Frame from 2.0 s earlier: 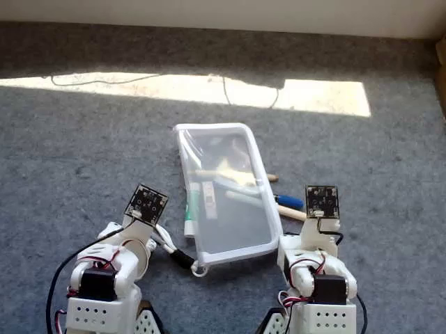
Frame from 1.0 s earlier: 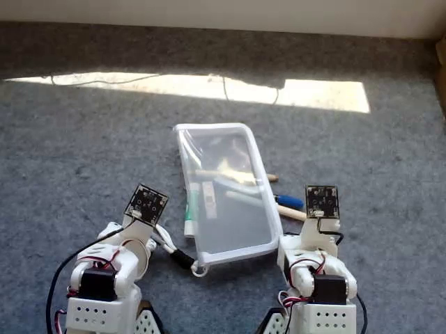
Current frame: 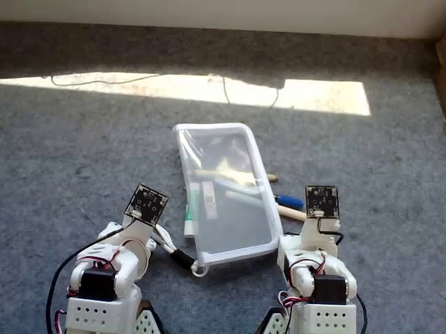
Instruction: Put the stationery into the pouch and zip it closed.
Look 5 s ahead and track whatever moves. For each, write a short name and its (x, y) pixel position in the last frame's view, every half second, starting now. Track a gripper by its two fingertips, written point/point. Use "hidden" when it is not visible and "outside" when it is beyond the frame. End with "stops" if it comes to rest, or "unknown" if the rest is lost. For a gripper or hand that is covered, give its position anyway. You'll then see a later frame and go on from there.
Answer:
clear zipper pouch: (227, 193) (227, 193) (227, 193) (227, 193) (227, 193) (227, 193) (227, 193) (228, 181) (229, 162) stops
white cable zipper loop: (162, 241) (162, 241) (162, 241) (162, 241) (162, 241) (162, 241) (162, 241) (161, 239) (159, 235) stops
left gripper: (143, 224)/(148, 226) (143, 224)/(148, 226) (126, 221)/(132, 223) (123, 215)/(151, 229) (119, 209)/(170, 235) (156, 217)/(197, 257) (178, 224)/(209, 267) (175, 215)/(206, 247) (158, 191)/(197, 209) (138, 179)/(184, 196) (126, 177)/(172, 201)
right gripper: (307, 225)/(314, 225) (307, 225)/(314, 225) (295, 215)/(302, 212) (294, 211)/(300, 207) (293, 206)/(299, 203) stops

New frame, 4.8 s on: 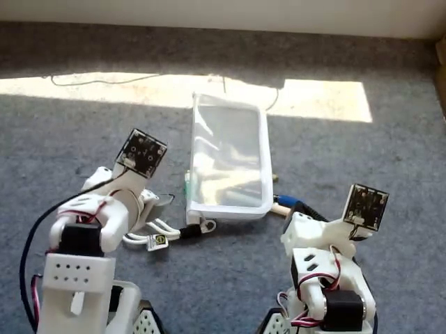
clear zipper pouch: (230, 159) (230, 159) (230, 159) (230, 159) (229, 157) (229, 157) (229, 157) (233, 158) (237, 159) stops
white cable zipper loop: (159, 233) (159, 233) (158, 240) (157, 246) (157, 246) (158, 245) (167, 250) (175, 256) (182, 262) (188, 267) (188, 267)
left gripper: (128, 174)/(174, 197) (124, 182)/(168, 207) (125, 199)/(157, 225) (157, 215)/(178, 245) (178, 207)/(200, 236) (177, 217)/(193, 248) (187, 227)/(194, 240) (178, 211)/(185, 220) (168, 196)/(176, 200) (148, 182)/(156, 183) (110, 185)/(117, 184)
right gripper: (293, 205)/(299, 202) (293, 205)/(299, 202) (292, 207)/(298, 203) (291, 208)/(298, 205) (291, 208)/(298, 205) (291, 208)/(298, 205) (291, 208)/(298, 205) (291, 208)/(297, 205) (290, 209)/(297, 205) (283, 209)/(289, 207) (259, 210)/(281, 209)

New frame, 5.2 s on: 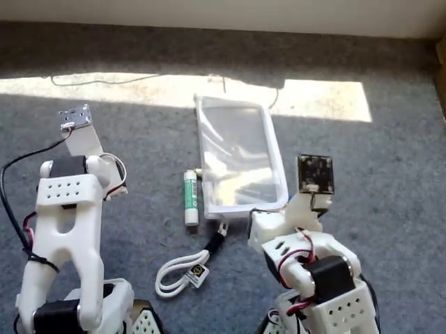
clear zipper pouch: (240, 159) (240, 159) (240, 159) (240, 159) (240, 159) (240, 158) (234, 152) (234, 149) (239, 146) (240, 131) (237, 127)
white cable zipper loop: (188, 267) (188, 267) (188, 267) (188, 267) (188, 267) (188, 270) (192, 265) (201, 253) (207, 243) (204, 221) (201, 212)
left gripper: (101, 188)/(108, 186) (104, 196)/(111, 194) (98, 197)/(105, 194) (98, 197)/(105, 194) (98, 197)/(105, 194) (98, 197)/(105, 194) (98, 197)/(105, 194) (95, 192)/(103, 190) (96, 182)/(111, 182) (87, 159)/(116, 161) (96, 158)/(139, 164)
right gripper: (252, 210)/(284, 208) (213, 235)/(249, 227) (203, 244)/(236, 239) (205, 235)/(238, 232) (208, 239)/(235, 237) (211, 239)/(224, 238) (207, 227)/(217, 226) (208, 212)/(218, 210) (214, 199)/(223, 197) (210, 176)/(220, 174) (206, 165)/(215, 163)

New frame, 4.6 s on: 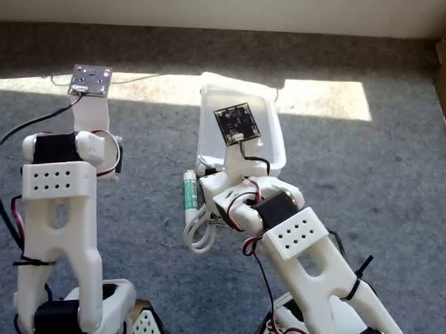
clear zipper pouch: (240, 127) (237, 126) (233, 125) (231, 125) (229, 126) (227, 126) (218, 128) (213, 128) (216, 129) (222, 132) (216, 138)
white cable zipper loop: (203, 216) (200, 211) (197, 206) (199, 209) (203, 214) (206, 219) (240, 212) (259, 205) (262, 206) (254, 209) (252, 208)
left gripper: (85, 153)/(117, 157) (99, 159)/(145, 166) (113, 164)/(172, 175) (127, 160)/(179, 168) (141, 154)/(182, 158) (155, 147)/(184, 148) (159, 148)/(167, 149) (159, 148)/(167, 148) (160, 147)/(175, 149) (163, 147)/(198, 150) (158, 149)/(182, 152)
right gripper: (209, 171)/(219, 169) (205, 164)/(214, 162) (200, 156)/(210, 155) (202, 159)/(211, 157) (204, 164)/(214, 162) (207, 169)/(217, 167) (236, 162)/(245, 160) (262, 155)/(272, 153) (266, 155)/(275, 153) (255, 157)/(266, 156) (255, 160)/(280, 158)

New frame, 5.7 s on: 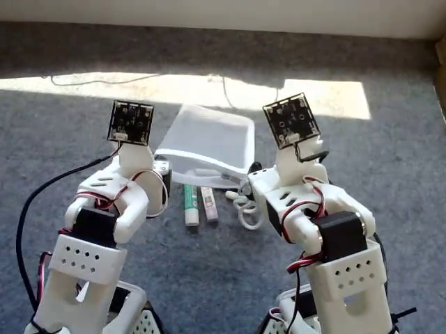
clear zipper pouch: (209, 146) (192, 142) (162, 134) (161, 141) (151, 144) (145, 146) stops
white cable zipper loop: (249, 207) (232, 205) (210, 174) (206, 178) (197, 178) (191, 179) stops
beige pen: (233, 175) (233, 175) (233, 175) (233, 175) (233, 175) (238, 174) (249, 172) (261, 170) (266, 170) stops
blue and black marker: (259, 195) (259, 195) (259, 195) (259, 195) (259, 195) (261, 195) (266, 197) stops
left gripper: (151, 153)/(159, 155) (133, 139)/(142, 140) (108, 122)/(117, 120) (107, 129)/(117, 127) (98, 135)/(107, 132) (92, 138)/(100, 135) stops
right gripper: (255, 163)/(300, 161) (268, 158)/(312, 156) (265, 168)/(302, 159) (257, 183)/(287, 166) (246, 184)/(271, 166) (244, 184)/(264, 167) (255, 182)/(269, 170) (268, 181)/(280, 170) (260, 176)/(278, 161) (250, 174)/(269, 157) (250, 174)/(264, 159)

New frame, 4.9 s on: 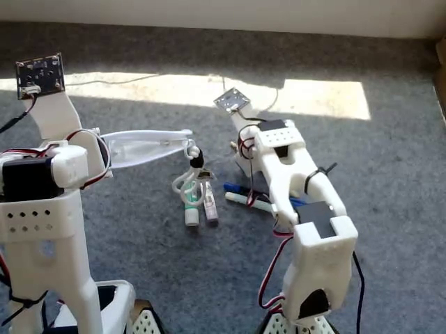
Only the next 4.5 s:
beige pen: (265, 171) (266, 170) (278, 152) (281, 146) (268, 137) (230, 127) (188, 118) (160, 110) (143, 116) (139, 139)
right gripper: (249, 175)/(265, 159) (254, 166)/(261, 160) (270, 147)/(279, 143) (270, 125)/(280, 122) (258, 114)/(272, 114) (221, 110)/(238, 109) (177, 107)/(198, 103) (148, 103)/(171, 97) (133, 108)/(152, 102) (128, 131)/(145, 123)

